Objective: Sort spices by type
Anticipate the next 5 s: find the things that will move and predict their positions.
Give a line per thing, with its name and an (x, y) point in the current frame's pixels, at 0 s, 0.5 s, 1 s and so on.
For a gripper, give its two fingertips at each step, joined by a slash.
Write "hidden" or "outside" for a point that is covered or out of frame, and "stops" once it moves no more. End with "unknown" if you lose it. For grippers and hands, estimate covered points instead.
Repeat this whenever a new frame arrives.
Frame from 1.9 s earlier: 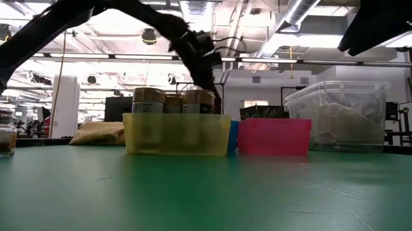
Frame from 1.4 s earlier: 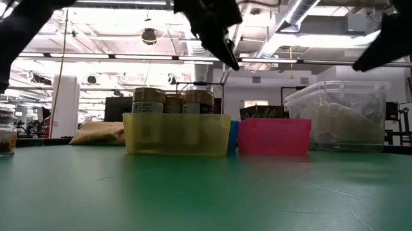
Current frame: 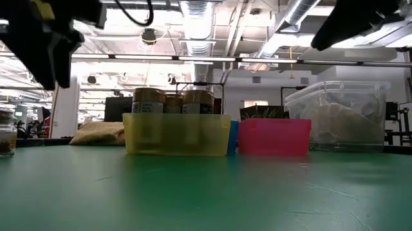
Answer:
small glass spice jar with barcode label: (3, 133) (3, 133) (3, 133) (4, 129) (20, 114) (109, 90) (183, 128) (196, 138) stops
robot's left gripper: (65, 87)/(51, 89) (47, 89)/(34, 81) (21, 120)/outside (5, 135)/outside (22, 123)/(6, 118) (117, 82)/(107, 69) (197, 143)/(192, 140) (207, 129)/(205, 124) (114, 66)/(77, 39) (6, 40)/outside outside
robot's right gripper: (310, 47)/(316, 50) (311, 40)/(315, 45) (311, 39)/(314, 44) (310, 39)/(314, 44) (309, 40)/(313, 45) (314, 44)/(318, 50) (323, 40)/(325, 47) stops

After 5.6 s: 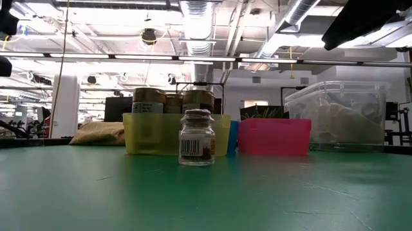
small glass spice jar with barcode label: hidden hidden (73, 135) (136, 126) (147, 139) stops
robot's left gripper: outside outside (80, 145)/(56, 144) (145, 136)/(133, 131) (171, 118)/(158, 108) (158, 73)/(148, 73) outside outside outside outside outside
robot's right gripper: (322, 42)/(324, 49) (322, 42)/(324, 49) (316, 44)/(320, 51) (317, 44)/(320, 50) (315, 44)/(318, 50) (271, 48)/(273, 61) (203, 88)/(211, 94) (184, 93)/(197, 105) (191, 115)/(205, 119) (190, 115)/(205, 119) (177, 149)/(194, 145)

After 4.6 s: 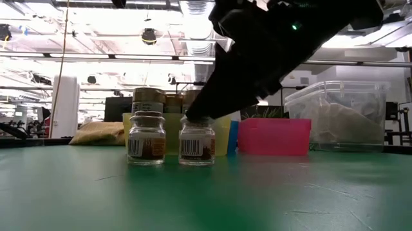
small glass spice jar with barcode label: (196, 138) (199, 137) (202, 137) (235, 113) (272, 85) (259, 94) hidden hidden hidden hidden hidden
robot's left gripper: outside outside (148, 28)/(137, 19) (148, 28)/(138, 19) (153, 26)/(147, 15) (155, 32)/(151, 22) (152, 39)/(147, 30) (152, 39)/(147, 30) (153, 36)/(149, 29) (150, 45)/(145, 41) (151, 44)/(146, 39)
robot's right gripper: (189, 115)/(205, 118) (172, 150)/(191, 147) (179, 145)/(193, 142) (198, 129)/(207, 128) (254, 75)/(264, 77) (240, 102)/(251, 101) (244, 122)/(256, 123) (242, 136)/(257, 136) (242, 118)/(259, 120) (222, 69)/(234, 83) (154, 87)/(178, 96)

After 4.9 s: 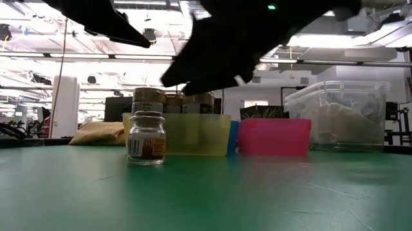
small glass spice jar with barcode label: (147, 139) (147, 139) (147, 139) (148, 138) (169, 130) (233, 98) (263, 93) hidden hidden hidden hidden
robot's left gripper: (151, 44)/(146, 39) (150, 42)/(145, 39) (137, 42)/(130, 36) (137, 43)/(131, 39) (138, 42)/(131, 39) (140, 40)/(134, 35) (144, 33)/(139, 26) (144, 32)/(139, 26) (145, 30)/(140, 23) (141, 19)/(127, 6) (108, 40)/(78, 17)
robot's right gripper: (165, 82)/(186, 93) (135, 73)/(161, 90) (114, 103)/(145, 110) (128, 122)/(151, 123) (141, 126)/(155, 126) (240, 82)/(246, 80) (256, 88)/(264, 88) (254, 128)/(262, 126) (252, 109)/(265, 109) (289, 74)/(295, 84) (327, 33)/(321, 53)

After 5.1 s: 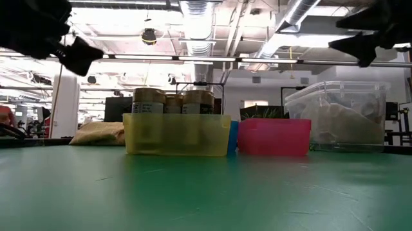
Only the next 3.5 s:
robot's left gripper: (103, 49)/(73, 27) (89, 60)/(56, 38) (83, 66)/(47, 43) (84, 66)/(48, 46) stops
robot's right gripper: (333, 26)/(326, 47) (337, 39)/(329, 60) (337, 44)/(327, 66) stops

